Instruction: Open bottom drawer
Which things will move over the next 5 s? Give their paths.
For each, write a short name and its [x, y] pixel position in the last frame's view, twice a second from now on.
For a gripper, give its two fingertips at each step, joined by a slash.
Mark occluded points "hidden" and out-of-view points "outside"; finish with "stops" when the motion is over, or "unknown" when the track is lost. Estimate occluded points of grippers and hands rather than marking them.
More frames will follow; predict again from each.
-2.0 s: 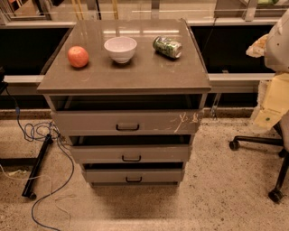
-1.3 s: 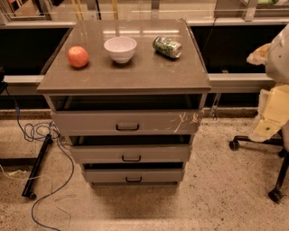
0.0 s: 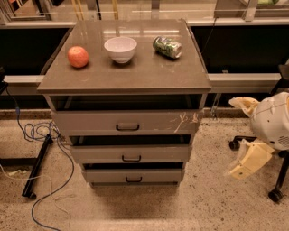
white robot gripper with yellow fingers: [230, 102]/[225, 175] [203, 120]/[193, 186] [189, 133]/[176, 194] [183, 140]/[169, 197] [178, 146]/[165, 200] [172, 153]/[160, 204] [171, 160]/[161, 205] [168, 160]/[158, 203] [165, 161]/[157, 203] [164, 162]/[157, 203] [164, 163]/[158, 203]

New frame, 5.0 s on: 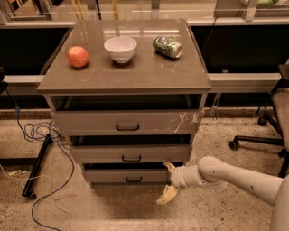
white robot gripper with yellow fingers: [164, 163]/[158, 203] [163, 165]/[156, 203] [158, 169]/[153, 205] [159, 169]/[154, 204] [159, 166]/[154, 201] [159, 164]/[154, 198] [158, 164]/[153, 197] [157, 164]/[150, 195] [155, 164]/[149, 192] [153, 169]/[149, 186] [151, 178]/[151, 184]

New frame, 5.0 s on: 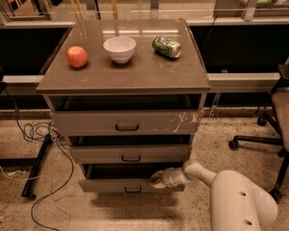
gray drawer with black handle: [132, 180] [133, 182] [133, 184] [133, 183] [133, 183] [133, 183] [132, 185] [132, 187] stops
white robot gripper with yellow fingers: [151, 178]/[151, 184] [152, 183]/[152, 190] [153, 185]/[153, 191] [153, 184]/[153, 190] [156, 178]/[153, 196] [159, 175]/[155, 202] [161, 185]/[158, 200] [160, 192]/[159, 199] [160, 194]/[159, 200] [161, 190]/[159, 203] [164, 181]/[159, 212]

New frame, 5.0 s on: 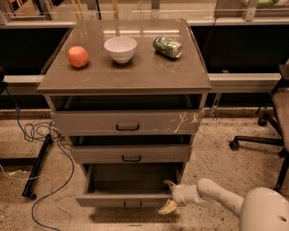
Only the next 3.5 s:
white robot gripper with yellow fingers: [164, 181]/[159, 212] [163, 190]/[160, 207] [163, 195]/[161, 206] [164, 198]/[163, 207] [164, 201]/[164, 208] [164, 201]/[164, 208] [168, 195]/[165, 217] [172, 188]/[166, 226]

